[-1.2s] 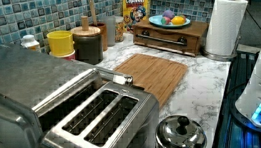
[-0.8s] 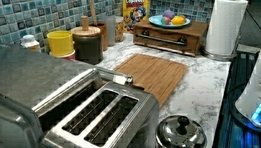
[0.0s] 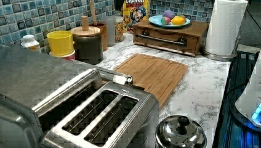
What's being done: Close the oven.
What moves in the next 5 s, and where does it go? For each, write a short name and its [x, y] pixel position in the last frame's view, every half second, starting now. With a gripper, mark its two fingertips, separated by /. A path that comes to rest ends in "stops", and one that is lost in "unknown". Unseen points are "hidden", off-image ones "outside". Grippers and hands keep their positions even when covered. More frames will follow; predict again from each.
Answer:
steel and glass oven door: [95, 76] [95, 76] [95, 76] [95, 76] [95, 76] [95, 76] [95, 76] [95, 76] [91, 72] [85, 67] [76, 63]
black robot gripper: [119, 11]/[117, 9] [120, 38]/[118, 36] [119, 62]/[117, 60] [115, 67]/[113, 65] [112, 71]/[110, 69] [110, 75]/[107, 73] [109, 76]/[106, 74] [108, 75]/[106, 73] [103, 69]/[101, 67] [98, 58]/[96, 56] [81, 58]/[78, 57]

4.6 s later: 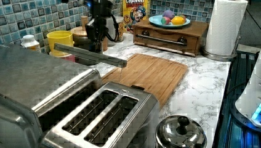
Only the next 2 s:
steel and glass oven door: [84, 65] [74, 63] [68, 61] stops
black robot gripper: [97, 55]/[95, 54] [77, 59]/[74, 58] [64, 54]/[61, 52] [64, 35]/[61, 33] [64, 27]/[61, 25]

